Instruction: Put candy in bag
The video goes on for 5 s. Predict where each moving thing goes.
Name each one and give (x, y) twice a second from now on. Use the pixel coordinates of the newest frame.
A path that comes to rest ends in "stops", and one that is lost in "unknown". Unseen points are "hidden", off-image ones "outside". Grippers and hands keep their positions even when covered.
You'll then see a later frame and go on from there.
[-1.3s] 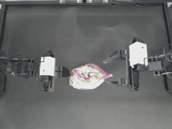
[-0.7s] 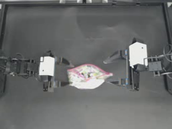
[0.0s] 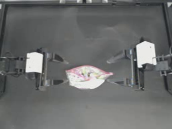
robot's left gripper: (61, 69) (48, 63) (35, 61) (32, 60) (29, 58) (24, 58) (21, 58) (19, 57) (17, 56) (16, 59) (15, 63)
robot's right gripper: (115, 66) (124, 61) (130, 57) (134, 55) (139, 54) (141, 54) (142, 54) (146, 52) (147, 52) (150, 52) (151, 54)

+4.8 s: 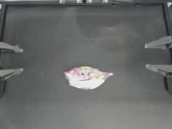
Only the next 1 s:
robot's left gripper: (15, 62) (15, 65) (12, 65)
robot's right gripper: (151, 53) (150, 56) (152, 57)

